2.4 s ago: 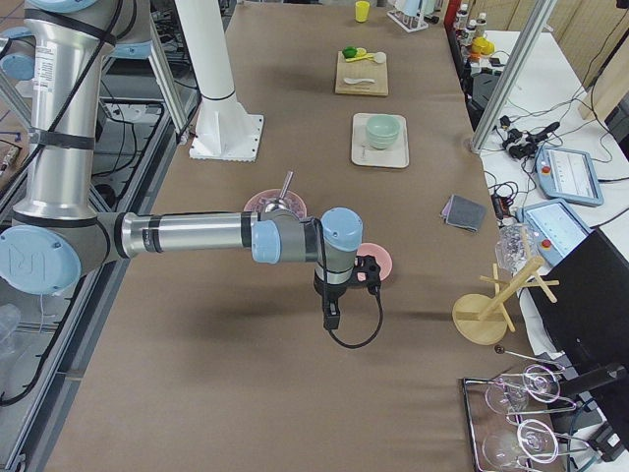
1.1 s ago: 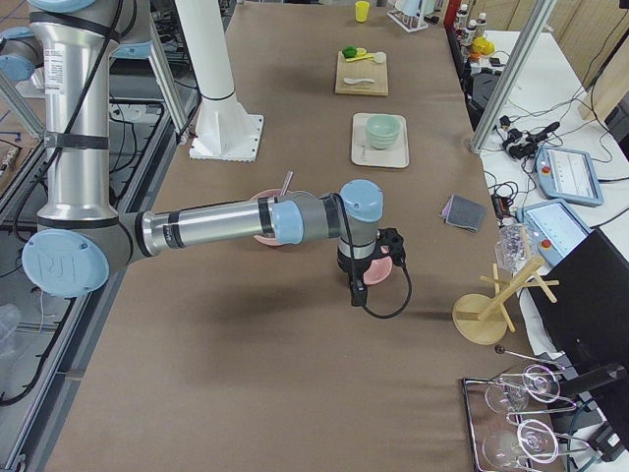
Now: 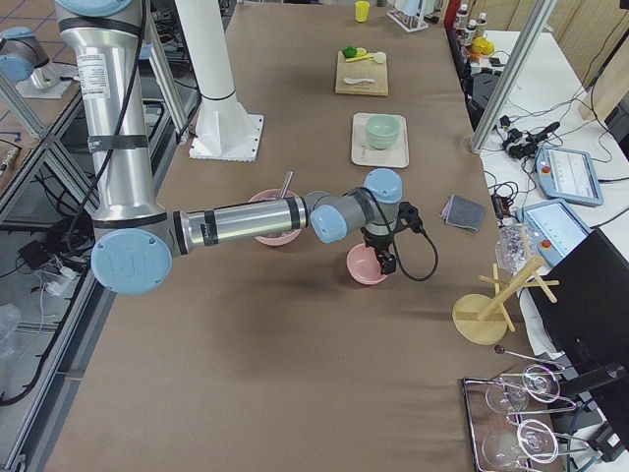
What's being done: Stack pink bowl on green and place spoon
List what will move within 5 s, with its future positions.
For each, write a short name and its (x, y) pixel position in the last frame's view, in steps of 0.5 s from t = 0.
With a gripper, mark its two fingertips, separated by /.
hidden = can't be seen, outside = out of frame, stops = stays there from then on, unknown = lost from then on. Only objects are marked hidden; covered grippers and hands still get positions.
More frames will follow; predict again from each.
small pink bowl: (370, 264) (370, 264) (370, 264) (369, 263) (373, 245) (391, 188) (395, 140) (391, 107) (388, 113) (386, 118) (383, 123)
robot's right gripper: (370, 248)/(384, 273) (370, 265)/(379, 290) (370, 275)/(375, 289) (369, 278)/(373, 291) (377, 273)/(378, 275) (400, 208)/(400, 210) (397, 142)/(396, 143) (388, 120)/(388, 120) (384, 128)/(384, 129) (381, 134)/(381, 135) (381, 134)/(380, 135)

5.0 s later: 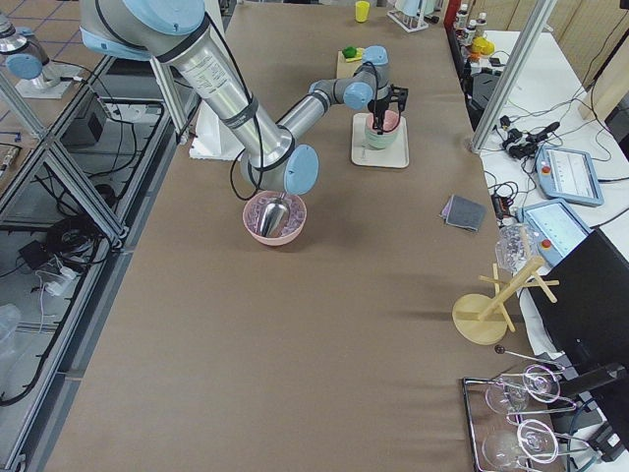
white spoon: (358, 81) (358, 81) (358, 81) (358, 81) (358, 81) (358, 81) (358, 81) (358, 81) (361, 80) (364, 80) (374, 85)
robot's left gripper: outside outside (378, 6)/(377, 15) (375, 39)/(377, 48) (370, 64)/(373, 74) (368, 73)/(370, 81) (366, 79)/(367, 85) (366, 80)/(366, 85) (366, 81)/(366, 83) (370, 80)/(370, 82) (381, 83)/(382, 85)
robot's right gripper: (381, 134)/(380, 135) (388, 130)/(386, 141) (404, 138)/(404, 157) (414, 176)/(419, 199) (407, 223)/(413, 249) (393, 243)/(399, 270) (393, 246)/(399, 273) (394, 248)/(399, 276) (394, 249)/(399, 277) (386, 260)/(391, 287) (374, 278)/(380, 307)

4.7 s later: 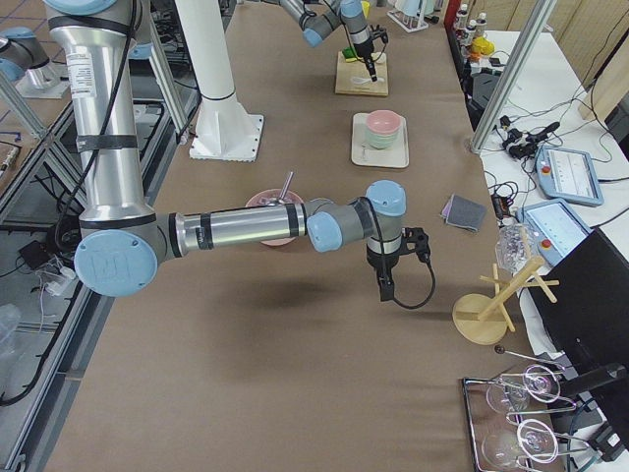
white spoon: (366, 80) (379, 88) (382, 104) (384, 115) stops
robot's left gripper: (374, 81)/(375, 83) (386, 87)/(387, 89) (392, 109)/(394, 111) (388, 114)/(389, 116) (385, 111)/(390, 118) (381, 87)/(383, 99) (388, 29)/(383, 43) outside/(375, 1) outside outside/(351, 0) outside
robot's right gripper: (379, 271)/(386, 298) (372, 278)/(377, 307) (369, 280)/(374, 310) (369, 281)/(373, 311) (368, 282)/(373, 312) (360, 290)/(364, 320) (347, 303)/(348, 334) (335, 321)/(339, 354) (324, 331)/(329, 366) stops

